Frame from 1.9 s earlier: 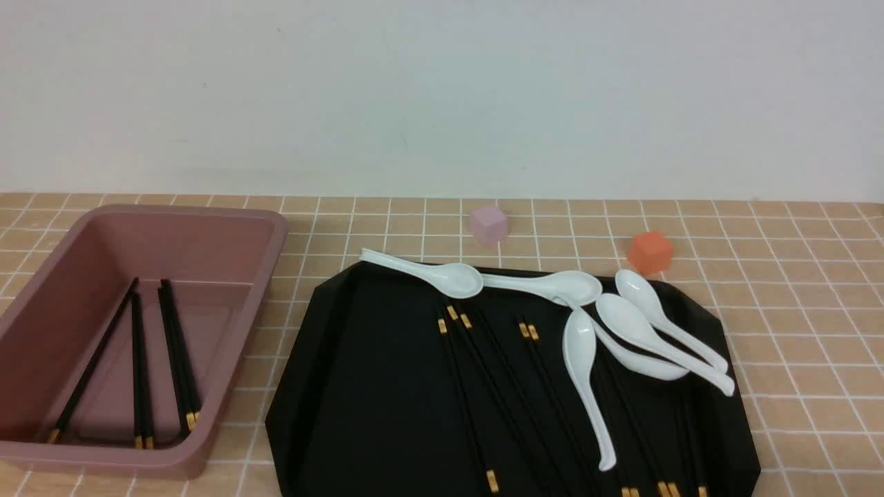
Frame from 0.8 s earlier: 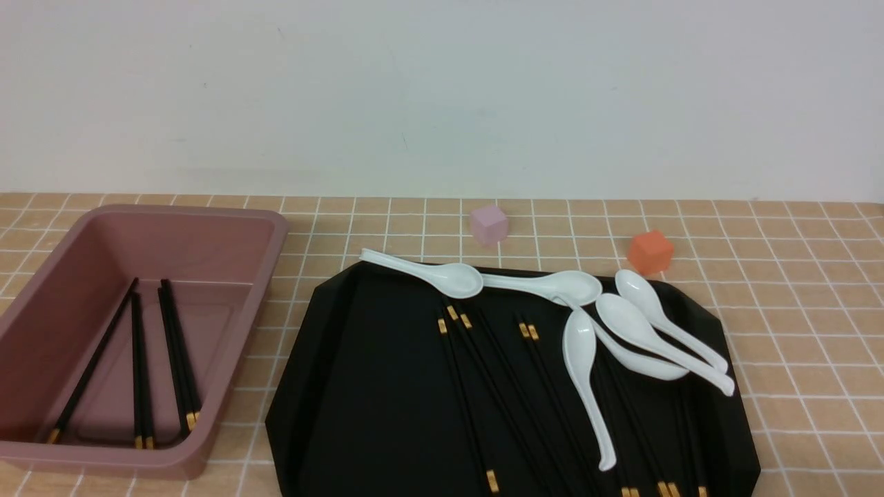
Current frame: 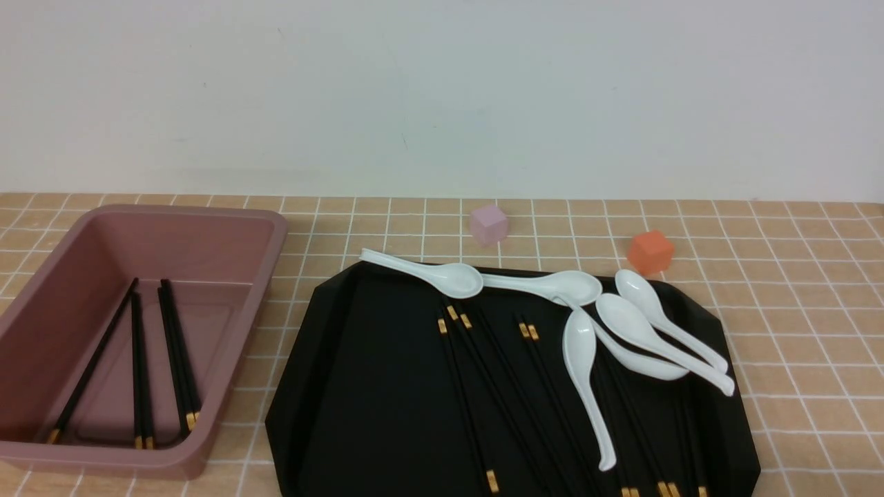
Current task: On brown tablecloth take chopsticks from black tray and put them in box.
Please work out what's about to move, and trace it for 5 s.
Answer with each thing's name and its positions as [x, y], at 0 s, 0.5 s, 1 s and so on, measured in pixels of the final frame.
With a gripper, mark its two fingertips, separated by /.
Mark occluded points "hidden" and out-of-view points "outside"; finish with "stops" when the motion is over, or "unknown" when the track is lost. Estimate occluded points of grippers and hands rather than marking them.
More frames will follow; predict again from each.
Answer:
robot's left gripper: outside outside outside [271, 404]/[271, 404] [456, 426]/[460, 426] [510, 419]/[546, 416] [447, 437]/[485, 432] [464, 436]/[497, 423] [458, 427]/[490, 414] [454, 441]/[486, 429] [471, 445]/[485, 441]

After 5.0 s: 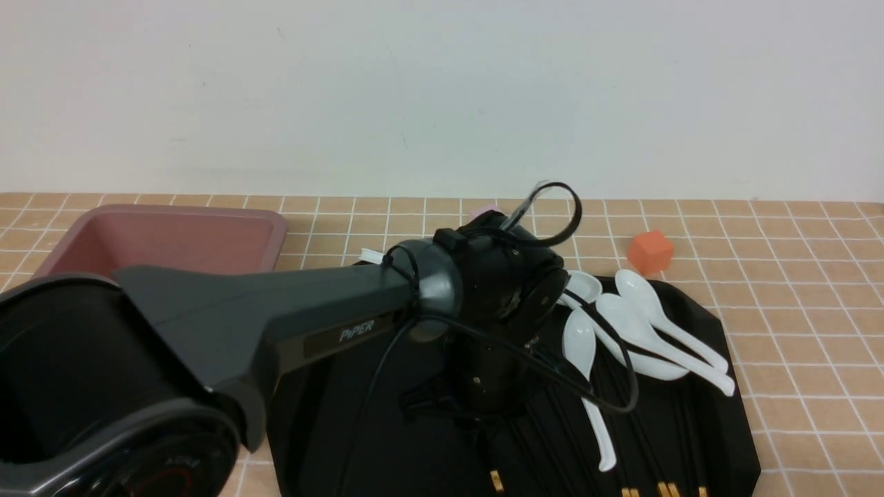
black chopstick with gold band: [472, 406] [470, 413] [472, 382] [315, 244] [118, 264] [117, 318] [145, 358] [151, 371] stops
black chopstick with gold band: [464, 393] [461, 399] [465, 367] [311, 229] [118, 248] [110, 324] [119, 361] stops
robot's left gripper: [471, 445]/[485, 441] [475, 447]/[487, 444] [480, 417]/[493, 413] [337, 263]/[351, 259] [97, 275]/[113, 272] [116, 328]/[129, 326] [102, 314]/[140, 307] [22, 280]/[22, 280] outside outside outside

